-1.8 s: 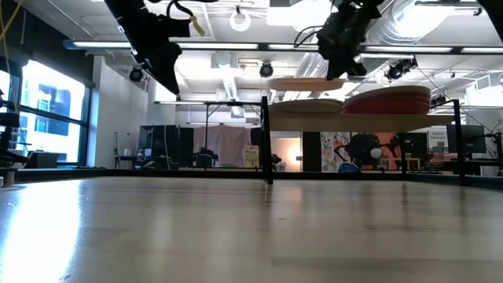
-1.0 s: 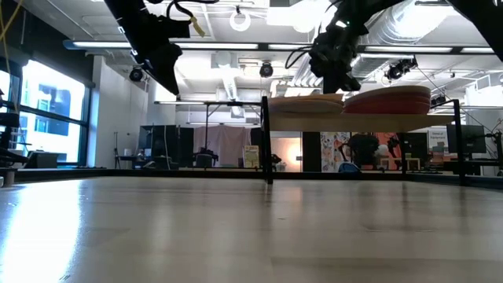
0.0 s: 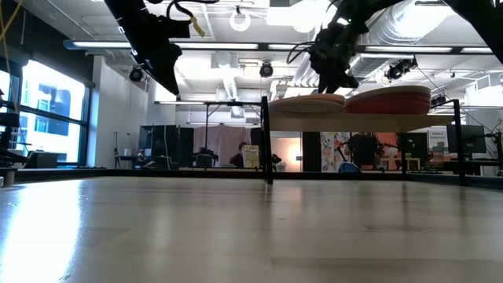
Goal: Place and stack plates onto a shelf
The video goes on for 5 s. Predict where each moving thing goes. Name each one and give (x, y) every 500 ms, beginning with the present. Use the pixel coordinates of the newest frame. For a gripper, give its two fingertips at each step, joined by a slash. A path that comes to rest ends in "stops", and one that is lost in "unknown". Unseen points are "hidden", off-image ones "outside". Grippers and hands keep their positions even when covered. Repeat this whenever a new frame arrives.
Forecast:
robot's left gripper: (174, 91)/(178, 93) (173, 98)/(176, 97) (122, 106)/(123, 103) (60, 96)/(54, 92) (5, 82)/outside outside outside outside outside outside outside
robot's right gripper: (320, 95)/(324, 99) (321, 82)/(324, 87) (308, 72)/(311, 78) (299, 52)/(302, 61) (298, 38)/(303, 47) (292, 14)/(299, 25) (279, 1)/(286, 13) stops

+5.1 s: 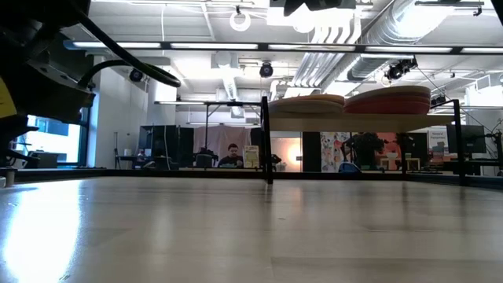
pale green plate: hidden (4, 167) (63, 102) (140, 117) (186, 104) (208, 91) (209, 89) (210, 90) (220, 85) (225, 85) (240, 82)
robot's left gripper: outside outside (88, 113)/(88, 113) (129, 111)/(129, 111) (158, 110)/(158, 110) (177, 100)/(177, 100) (172, 102)/(172, 102) (178, 100)/(178, 100) (184, 96)/(184, 96) (184, 97)/(187, 94) (196, 87)/(202, 79)
robot's right gripper: (278, 1)/(286, 14) (295, 10)/(303, 21) (304, 35)/(310, 42) (299, 51)/(305, 57) (263, 49)/(272, 57) (257, 70)/(267, 76) (264, 72)/(275, 77) (251, 64)/(262, 71) (260, 69)/(262, 70) (262, 70)/(262, 70) (273, 74)/(273, 74)

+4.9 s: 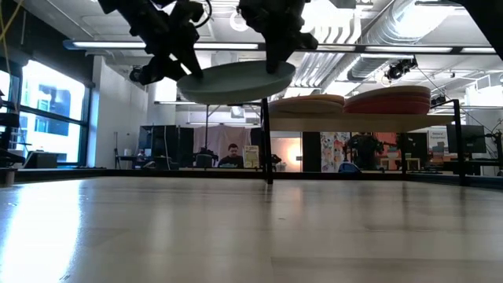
pale green plate: (236, 83) (267, 81) (287, 78) (300, 83) (305, 94) (307, 97) stops
robot's left gripper: (196, 88)/(202, 79) (193, 78)/(199, 70) (190, 73)/(196, 65) (189, 75)/(195, 67) (188, 75)/(194, 68) (187, 76)/(193, 69) (187, 76)/(193, 69) (179, 82)/(185, 75) (177, 84)/(183, 77) (172, 66)/(177, 59) (149, 27)/(154, 21)
robot's right gripper: (271, 73)/(271, 73) (288, 71)/(288, 71) (301, 74)/(301, 74) (318, 86)/(318, 86) (327, 103)/(327, 103) (325, 105)/(325, 105) (324, 107)/(329, 109) (325, 102)/(330, 105) (328, 100)/(332, 103) (330, 61)/(333, 65) (346, 6)/(347, 13)

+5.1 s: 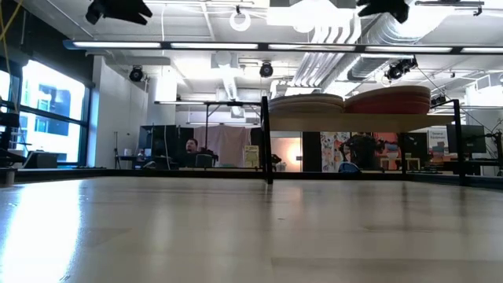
robot's left gripper: (148, 23)/(152, 17) (144, 38)/(145, 30) (123, 44)/(122, 35) (123, 57)/(120, 49) (126, 85)/(124, 81) (125, 85)/(124, 83) (126, 87)/(125, 85) stops
robot's right gripper: (353, 5)/(355, 13) (376, 29)/(375, 38) (373, 6)/(369, 17) (372, 27)/(368, 37) (377, 44)/(371, 53) (384, 80)/(377, 88) (386, 89)/(380, 97) (380, 89)/(376, 97) (383, 87)/(379, 93) (389, 103)/(385, 108) (393, 88)/(388, 95)

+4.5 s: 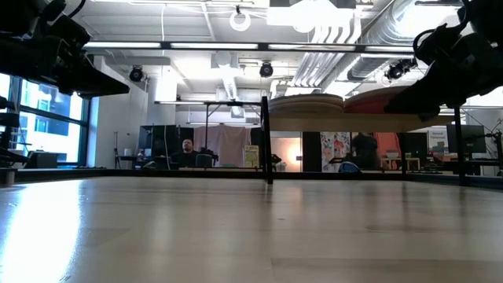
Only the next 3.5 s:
robot's right gripper: (389, 103)/(385, 108) (393, 88)/(388, 95) (399, 54)/(394, 62) stops

